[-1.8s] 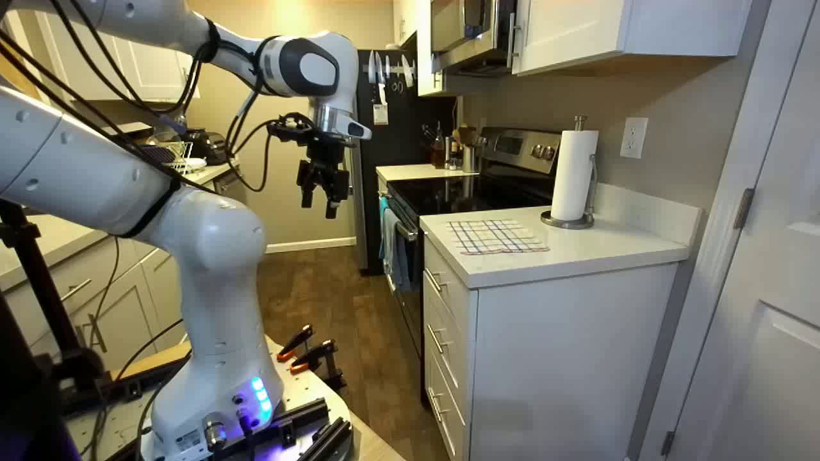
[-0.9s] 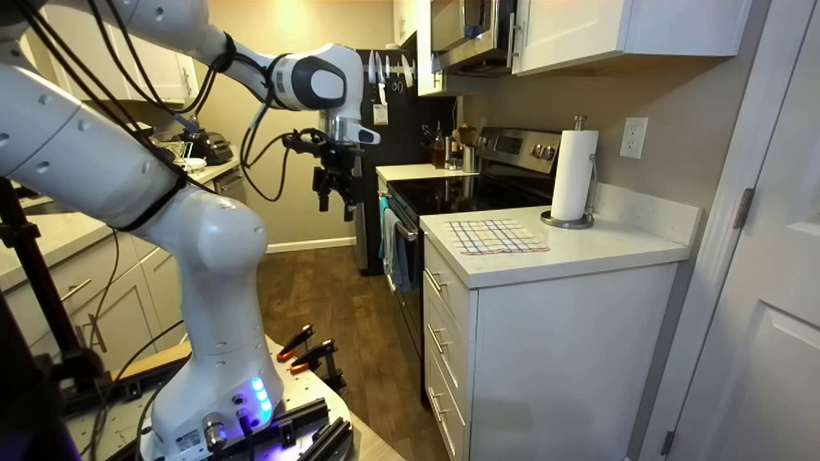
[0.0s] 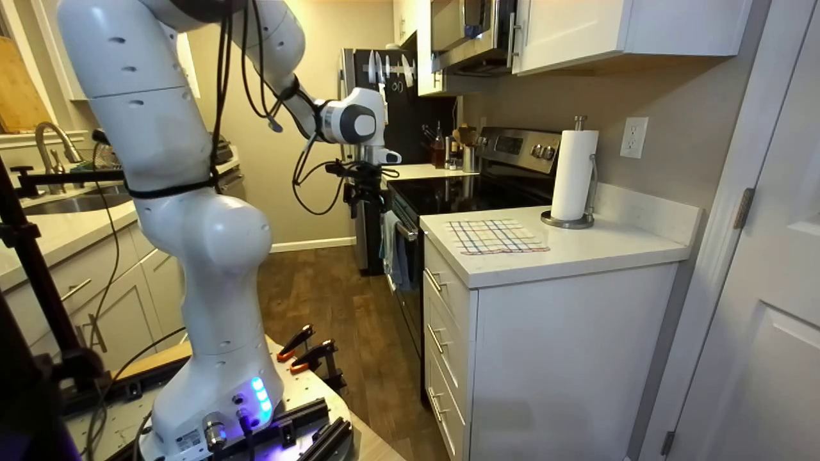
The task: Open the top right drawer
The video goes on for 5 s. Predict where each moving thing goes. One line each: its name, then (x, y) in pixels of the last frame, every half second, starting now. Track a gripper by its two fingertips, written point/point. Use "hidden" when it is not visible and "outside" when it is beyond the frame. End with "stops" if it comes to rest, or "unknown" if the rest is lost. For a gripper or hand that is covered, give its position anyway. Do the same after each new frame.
gripper: (380, 225)/(356, 219) (397, 225)/(374, 219) (404, 244)/(382, 237) (404, 245)/(382, 238) (407, 241)/(385, 235) (408, 247)/(385, 243) (415, 255)/(390, 255) (424, 258)/(399, 260) (427, 264)/(402, 267) (427, 269)/(403, 273) (428, 272)/(404, 277)

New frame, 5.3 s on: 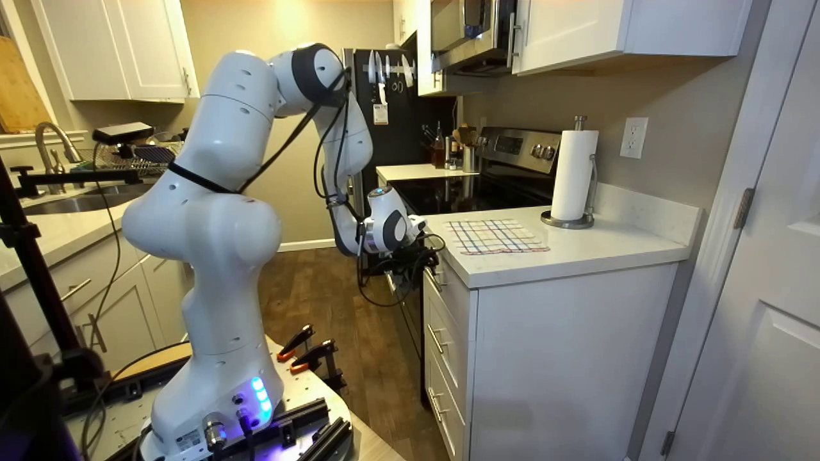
white drawer with cutlery tray: (446, 284) (446, 284) (446, 284) (446, 284) (446, 284) (444, 287) (442, 288) (434, 286) (419, 284) (408, 284) (407, 284)
gripper: (433, 275)/(408, 281) (434, 279)/(409, 286) (434, 279)/(409, 287) (434, 279)/(409, 288) (433, 279)/(408, 287) (427, 280)/(402, 288) (422, 280)/(397, 290) (413, 277)/(390, 289) (381, 283)/(356, 294) (364, 284)/(338, 294) (361, 283)/(335, 293)

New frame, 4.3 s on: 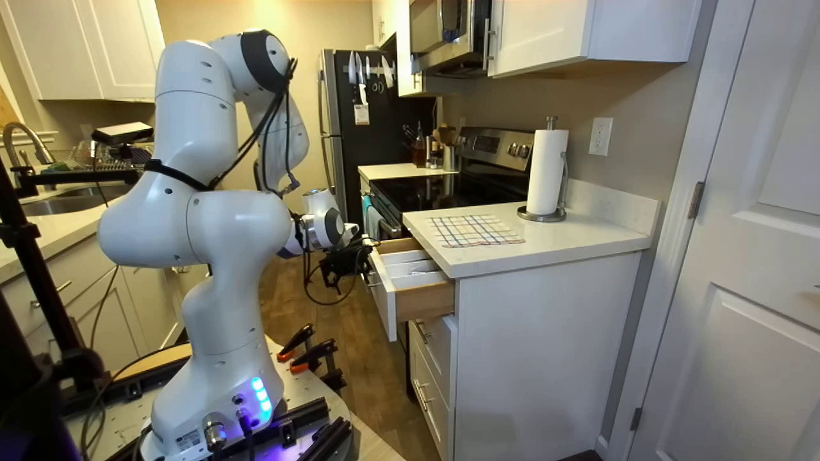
gripper: (366, 284)/(341, 294) (362, 283)/(336, 293) (362, 282)/(337, 292) (361, 274)/(336, 285) (352, 254)/(329, 267) (357, 243)/(334, 257) (367, 244)/(344, 257) (361, 254)/(337, 267) (364, 254)/(340, 266) (378, 250)/(354, 261) (373, 258)/(349, 269)

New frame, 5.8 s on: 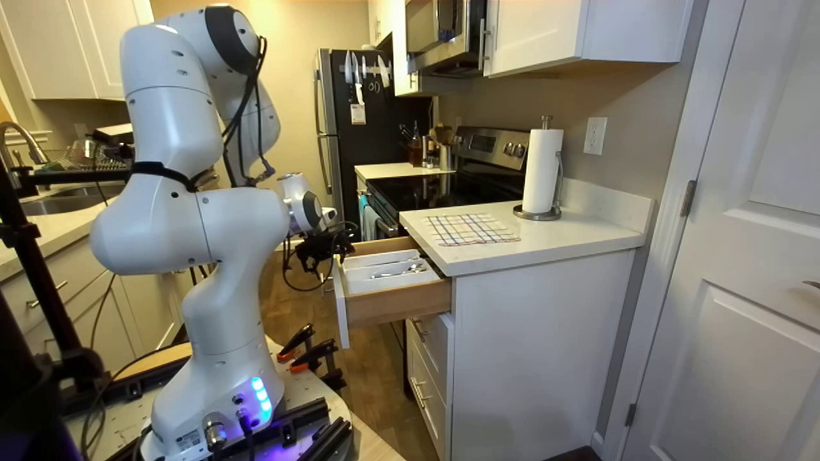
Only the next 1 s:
gripper: (346, 268)/(320, 278) (328, 262)/(303, 273) (329, 249)/(304, 261)

